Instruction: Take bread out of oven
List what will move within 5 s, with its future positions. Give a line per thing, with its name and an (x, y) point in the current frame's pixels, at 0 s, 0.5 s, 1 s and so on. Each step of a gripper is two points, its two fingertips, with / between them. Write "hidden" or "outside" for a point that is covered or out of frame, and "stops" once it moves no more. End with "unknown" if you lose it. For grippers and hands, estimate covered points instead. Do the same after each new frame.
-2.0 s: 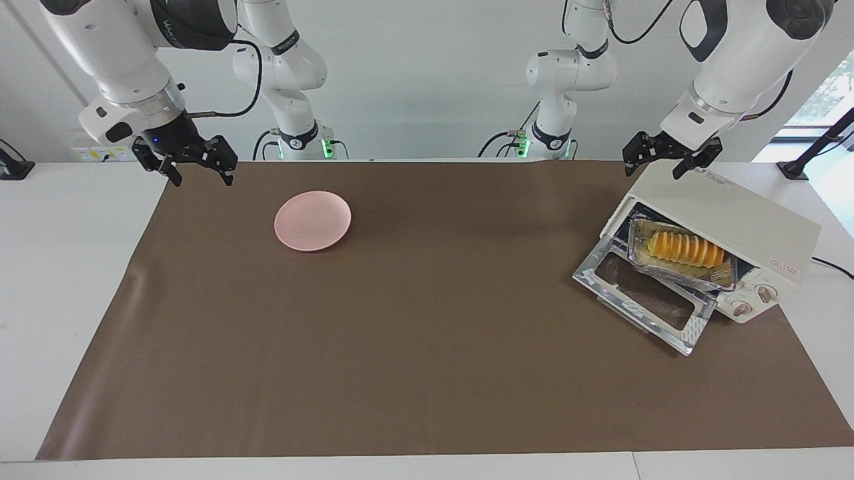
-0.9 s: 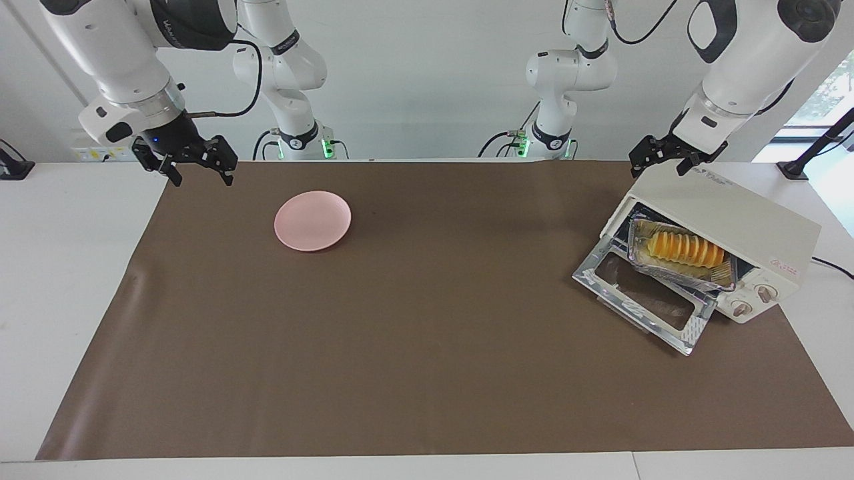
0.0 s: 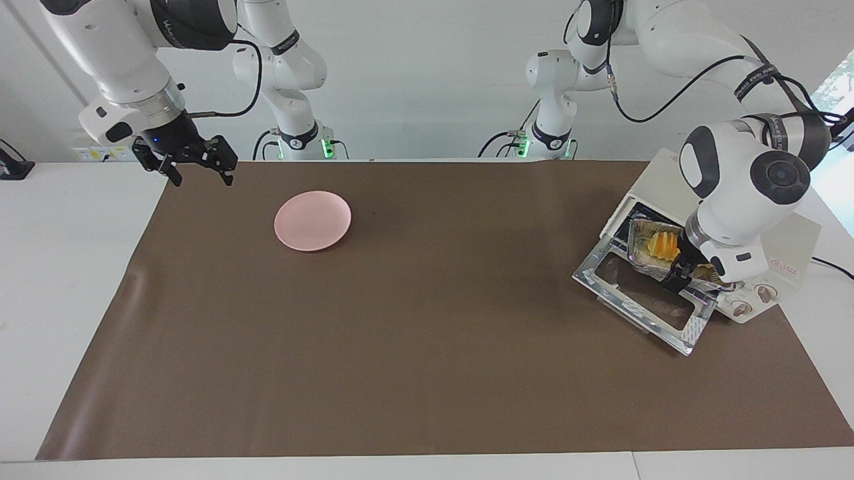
ridged yellow bread: (686, 249) (686, 249) (686, 249) (683, 250) (657, 274) (549, 279) (459, 270) (422, 260) (415, 259) stops
foil tray: (682, 255) (682, 255) (682, 255) (678, 256) (644, 270) (538, 272) (453, 262) (415, 251) (406, 251) stops
robot's left gripper: (668, 285)/(683, 250) (676, 297)/(679, 261) (664, 292)/(667, 265) (660, 279)/(661, 276) (625, 288)/(625, 288) (503, 275)/(503, 274) (412, 258)/(413, 258) (384, 245)/(385, 245) (378, 244)/(378, 244) (368, 250)/(393, 247) (424, 251)/(463, 240)
robot's right gripper: (180, 182)/(228, 182) (180, 182)/(228, 182) (180, 182)/(228, 182) (180, 182)/(228, 182) (180, 182)/(228, 182) (180, 182)/(228, 182) (180, 182)/(228, 182) (180, 182)/(228, 182) (180, 182)/(228, 182) (177, 184)/(225, 184) (225, 207)/(272, 203)

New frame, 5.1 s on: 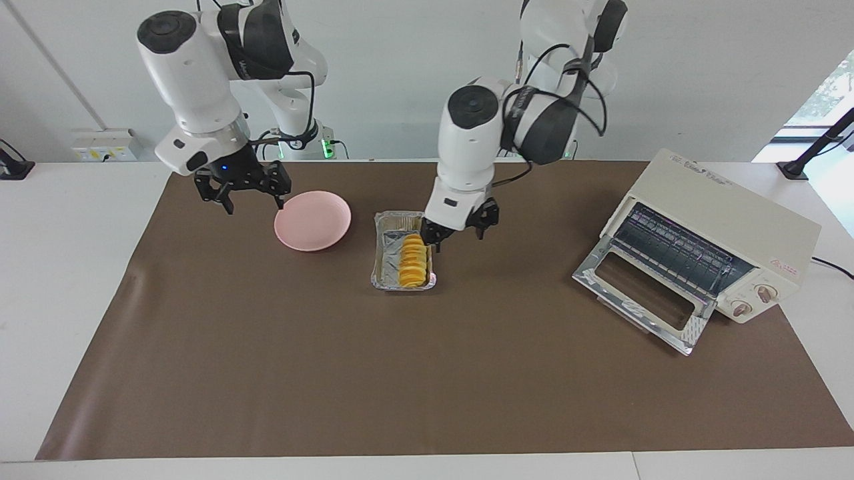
ridged yellow bread: (414, 260) (414, 260) (414, 260) (413, 260) (407, 259) (352, 276) (301, 299) stops
foil tray: (403, 251) (403, 251) (403, 251) (403, 251) (401, 251) (344, 266) (290, 289) stops
robot's left gripper: (438, 249)/(477, 237) (578, 219)/(620, 208) (620, 174)/(661, 168) (610, 173)/(652, 170) (606, 172)/(649, 171) (613, 174)/(657, 175) (619, 180)/(662, 181) (618, 185)/(661, 186) (621, 182)/(664, 182) stops
robot's right gripper: (234, 211)/(280, 207) (324, 231)/(364, 225) (356, 246)/(393, 242) (361, 249)/(387, 247) (373, 245)/(374, 245) (324, 254)/(325, 254) (267, 281)/(268, 281) (271, 283)/(272, 283) (254, 282)/(284, 278) (271, 284)/(308, 277) (276, 286)/(311, 281)

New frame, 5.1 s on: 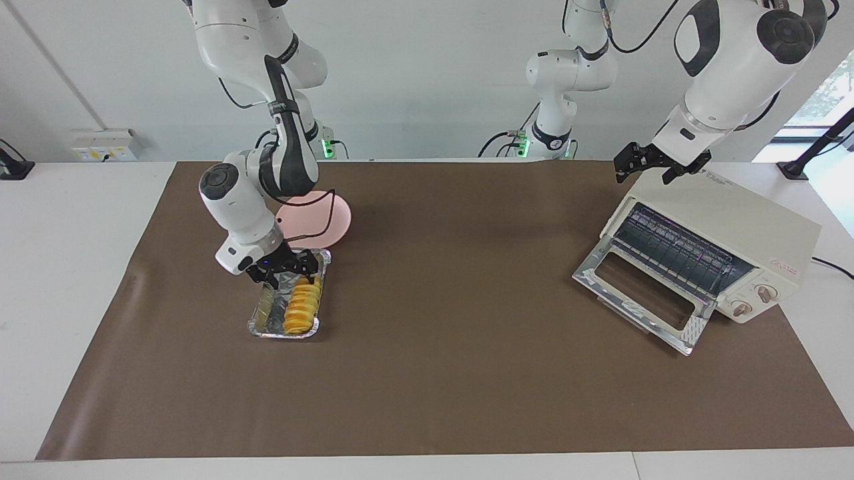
ridged yellow bread: (303, 304) (299, 305) (290, 284) (295, 221) (310, 201) (310, 213) stops
robot's right gripper: (277, 286)/(310, 281) (293, 286)/(300, 285) (289, 261)/(293, 260) (291, 197)/(295, 197) (307, 179)/(311, 179) (308, 192)/(311, 191) (309, 194)/(312, 194) (296, 198)/(322, 197) (243, 191)/(284, 189) (187, 193)/(237, 193) (178, 183)/(229, 184)

